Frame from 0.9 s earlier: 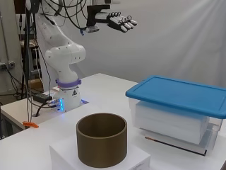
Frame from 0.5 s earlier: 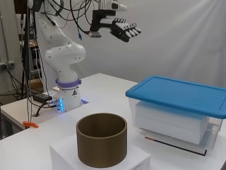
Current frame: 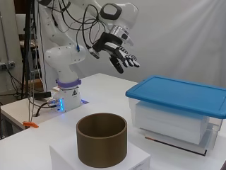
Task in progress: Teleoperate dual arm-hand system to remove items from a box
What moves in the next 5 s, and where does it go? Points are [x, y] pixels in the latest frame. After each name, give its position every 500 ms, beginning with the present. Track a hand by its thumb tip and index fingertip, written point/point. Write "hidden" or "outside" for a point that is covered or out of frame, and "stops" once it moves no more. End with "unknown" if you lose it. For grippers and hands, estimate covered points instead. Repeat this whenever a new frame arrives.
blue plastic lid: [185, 95] [185, 95] [185, 95] [185, 94] [191, 89] [206, 79] [217, 72] hidden hidden hidden hidden
red and white snack packet: hidden hidden hidden hidden hidden [173, 98] [173, 98] [173, 98] [173, 98] [173, 98] [170, 95]
five-fingered robot hand: [121, 72]/[138, 66] [127, 77]/[142, 70] [133, 83]/[154, 76] [129, 84]/[151, 78] [136, 71]/[159, 64] [162, 54]/[183, 47] [183, 52]/[204, 46] [172, 55]/[195, 55] [163, 63]/[187, 69] [164, 79]/[186, 87] [167, 88]/[190, 98]

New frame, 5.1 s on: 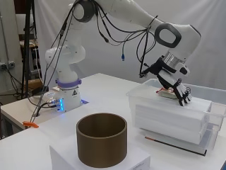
red and white snack packet: [169, 93] [171, 92] [168, 94] [168, 94] [168, 94] [161, 90] [151, 64] [119, 69] [88, 98] [99, 122] [103, 137]
five-fingered robot hand: [168, 89]/[190, 99] [164, 89]/[186, 95] [171, 78]/[190, 79] [163, 79]/[181, 82] [159, 83]/[177, 87] [154, 88]/[167, 89] [142, 63]/[155, 58] [110, 64]/[122, 62] [80, 93]/[89, 91] [93, 109]/[105, 108] [111, 80]/[126, 82]

